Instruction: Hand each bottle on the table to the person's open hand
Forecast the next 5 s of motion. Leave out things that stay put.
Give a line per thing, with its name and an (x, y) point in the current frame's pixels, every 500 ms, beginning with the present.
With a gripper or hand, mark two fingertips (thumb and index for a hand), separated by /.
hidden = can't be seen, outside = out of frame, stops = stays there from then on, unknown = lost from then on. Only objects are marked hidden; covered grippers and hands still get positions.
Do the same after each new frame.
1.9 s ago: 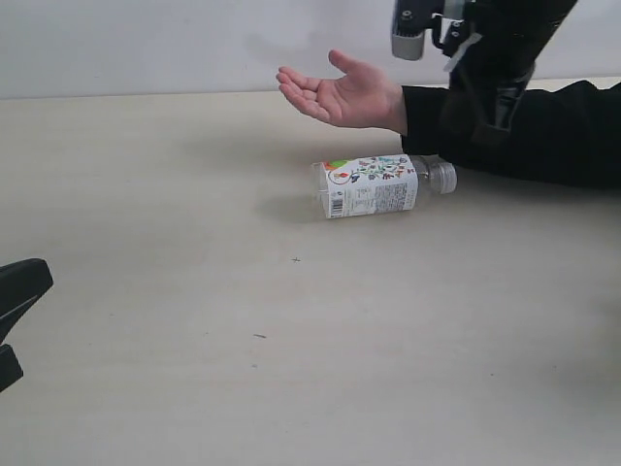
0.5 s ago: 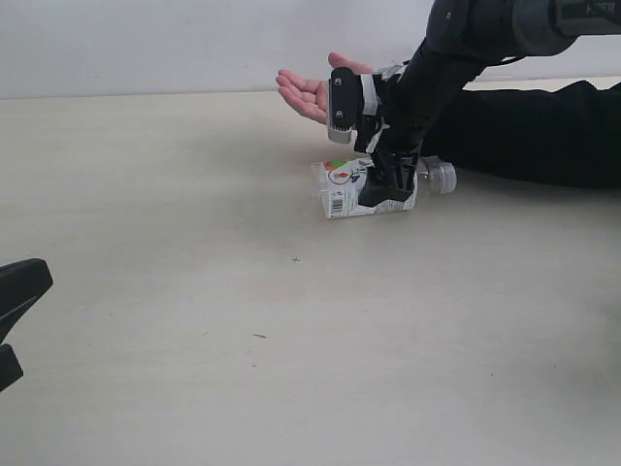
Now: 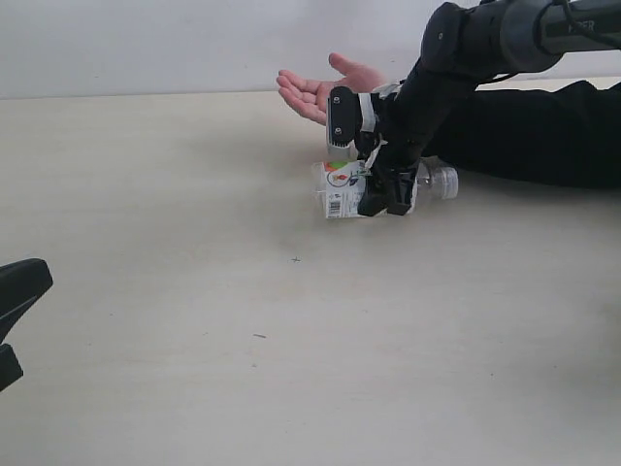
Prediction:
clear plastic bottle with white label: (383, 187) (365, 150) (346, 112) (328, 74) (323, 74) (330, 83) (596, 97) hidden hidden hidden hidden
person's hand: (332, 56)/(281, 72) (332, 56)/(281, 72) (332, 56)/(281, 72) (332, 56)/(280, 72) (335, 56)/(284, 68) (342, 68)/(292, 86) (597, 87)/(558, 108) outside outside outside outside
robot's right gripper: (350, 223)/(349, 186) (334, 204)/(334, 168) outside (295, 66)/(335, 80) (293, 60)/(336, 74) outside outside (549, 122)/(549, 122) (565, 144)/(565, 144) (562, 145)/(562, 145) (618, 101)/(618, 101)

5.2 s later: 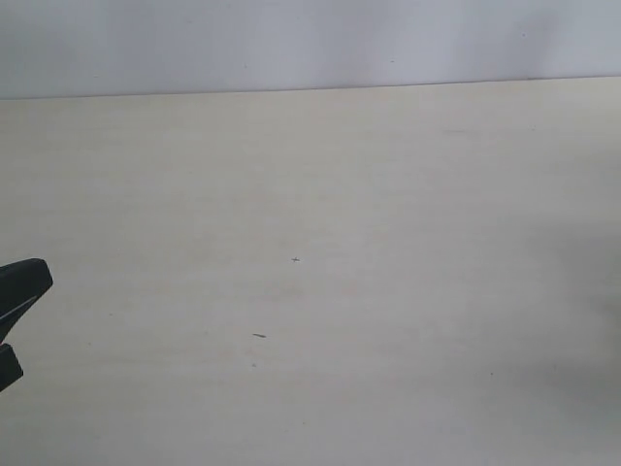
robot's left gripper: (47, 278)/(49, 278) (47, 278)/(49, 278) (47, 278)/(49, 278) (47, 278)/(49, 278) (47, 278)/(49, 278) (47, 278)/(49, 278) (47, 278)/(49, 278) (47, 278)/(49, 278) outside outside outside

